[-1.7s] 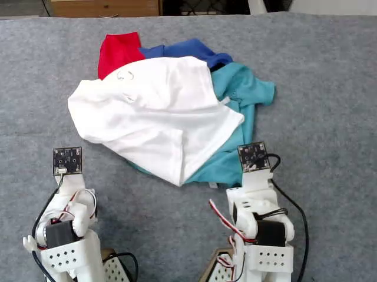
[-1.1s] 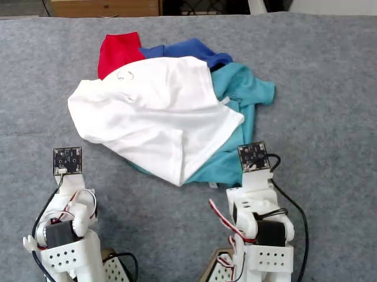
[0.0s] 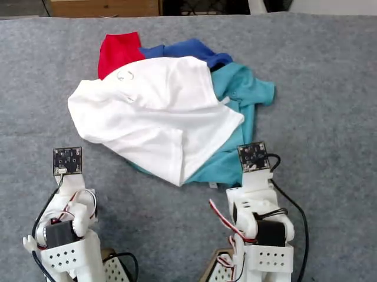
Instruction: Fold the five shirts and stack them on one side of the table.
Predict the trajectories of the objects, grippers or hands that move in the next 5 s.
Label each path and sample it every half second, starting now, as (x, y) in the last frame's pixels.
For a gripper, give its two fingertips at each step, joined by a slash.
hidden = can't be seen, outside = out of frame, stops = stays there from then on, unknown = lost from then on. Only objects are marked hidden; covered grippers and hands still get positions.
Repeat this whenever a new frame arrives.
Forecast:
white shirt: (157, 116) (157, 116) (157, 116) (157, 116) (157, 116) (157, 116) (157, 116) (156, 116) (153, 117) (151, 118) (152, 110)
left gripper: (73, 186)/(79, 186) (73, 186)/(79, 186) (73, 186)/(79, 186) (73, 186)/(79, 186) (74, 186)/(80, 186) (77, 184)/(83, 184) (69, 178)/(75, 178) (49, 181)/(55, 180) stops
right gripper: (246, 179)/(252, 179) (246, 179)/(252, 179) (246, 179)/(252, 179) (246, 179)/(252, 179) (225, 184)/(243, 179) (220, 177)/(240, 171) (215, 150)/(236, 145) (176, 136)/(195, 124) (159, 119)/(172, 110) (142, 101)/(149, 97) (148, 72)/(154, 70)

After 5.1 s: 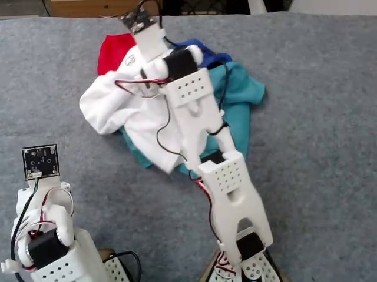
white shirt: (152, 108) (150, 117) (150, 118) (151, 116) (163, 109) (216, 96) (313, 105) (314, 131) (295, 147) stops
teal shirt: (186, 123) (186, 127) (186, 127) (186, 127) (186, 127) (186, 127) (186, 127) (186, 127) (186, 127) (186, 127) (174, 123)
blue shirt: (183, 75) (183, 75) (183, 75) (183, 75) (183, 75) hidden (183, 75) (183, 75) (183, 75) (183, 75) (175, 75)
left gripper: (50, 181)/(55, 180) (50, 181)/(55, 180) (50, 181)/(55, 180) (50, 181)/(55, 180) (50, 181)/(55, 180) (49, 181)/(55, 180) (40, 167)/(50, 167) (48, 130)/(70, 139) (98, 96)/(128, 119) (117, 85)/(150, 103) (108, 81)/(130, 91)
right gripper: (151, 66)/(157, 63) (150, 73)/(165, 65) (134, 94)/(147, 87) (144, 71)/(153, 67) (172, 41)/(181, 38) (252, 8)/(266, 5) (358, 36)/(370, 38) (340, 96)/(347, 99) (293, 141)/(300, 143) (271, 157)/(277, 158) (271, 157)/(277, 158)

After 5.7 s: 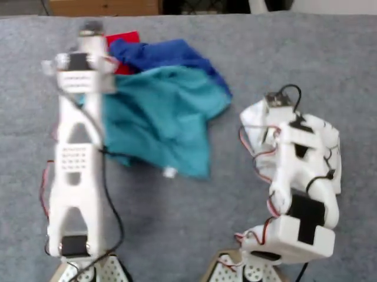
teal shirt: (157, 118) (83, 107) (58, 107) (58, 119) (56, 115) (44, 122) (38, 130) stops
blue shirt: (165, 74) (154, 73) (153, 73) (154, 74) (156, 77) (132, 84) (62, 82) (60, 90) (58, 93) (56, 92) (47, 90)
red shirt: (119, 79) (87, 82) (82, 90) (80, 93) (80, 93) (79, 91) (83, 85) (84, 84) (84, 84) (84, 84) (81, 82)
dark olive shirt: hidden (133, 95) (133, 95) (133, 95) (129, 97) (98, 98) (44, 94) (46, 96) (46, 100) stops
left gripper: (95, 75)/(103, 76) (19, 65)/(28, 64) (25, 48)/(45, 47) (103, 57)/(135, 66) (110, 81)/(119, 82) (77, 73)/(84, 73) outside outside (85, 59)/(118, 73) (96, 88)/(117, 96) (68, 76)/(78, 76)

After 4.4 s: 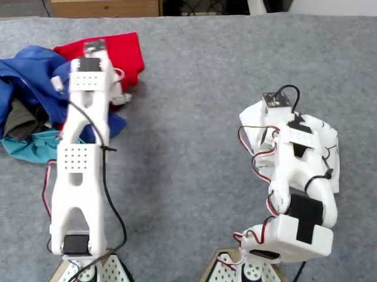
teal shirt: (37, 132) (37, 132) (37, 132) (37, 133) (37, 133) (37, 133) (34, 133) (23, 133) (18, 139) (19, 151) (18, 151)
blue shirt: (57, 93) (50, 90) (27, 92) (50, 90) (47, 90) (45, 90) (38, 88) (18, 75) (6, 70) (13, 74) (20, 75)
red shirt: (84, 84) (82, 82) (68, 81) (88, 84) (87, 84) (86, 84) (81, 84) (56, 85) (38, 100) (31, 130) (31, 138)
dark olive shirt: (46, 100) (44, 100) hidden (45, 100) (43, 100) (42, 101) (39, 96) (29, 73) (29, 63) (44, 74) (50, 79)
left gripper: (99, 89)/(123, 99) (75, 78)/(85, 78) (22, 63)/(31, 62) outside outside outside (79, 85)/(87, 84) (29, 73)/(34, 71) (0, 66)/(3, 63) outside outside

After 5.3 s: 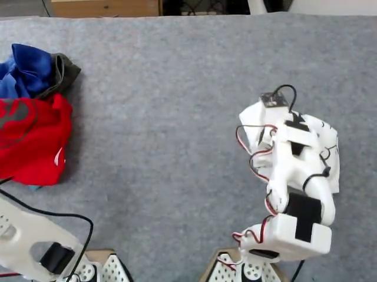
white shirt: (293, 148) (279, 148) (208, 157) (169, 157) (164, 159) (176, 163) (188, 167) (191, 167) stops
left gripper: outside outside outside outside outside outside (60, 148)/(92, 173) (61, 149)/(93, 174) (65, 158)/(89, 177) (69, 169)/(88, 183) (73, 180)/(87, 189)
right gripper: (269, 157)/(275, 158) (219, 138)/(225, 136) (135, 123)/(142, 118) (157, 100)/(163, 96) (200, 105)/(208, 100) (240, 132)/(249, 125) (280, 159)/(289, 149) (287, 164)/(295, 150) (293, 176)/(300, 164) (292, 186)/(300, 174) (288, 194)/(299, 182)

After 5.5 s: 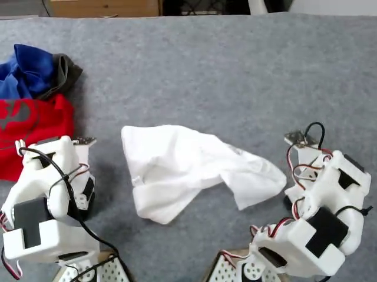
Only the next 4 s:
white shirt: (191, 169) (191, 169) (191, 169) (190, 168) (186, 165) (181, 160) stops
left gripper: (77, 191)/(86, 195) (75, 184)/(85, 189) (73, 178)/(83, 184) (72, 175)/(81, 181) stops
right gripper: (285, 203)/(297, 189) (281, 200)/(290, 183) (262, 196)/(268, 176) (237, 179)/(240, 165) (231, 150)/(235, 145) (217, 132)/(222, 125) (223, 122)/(228, 114) (230, 146)/(230, 135) (226, 162)/(226, 152)

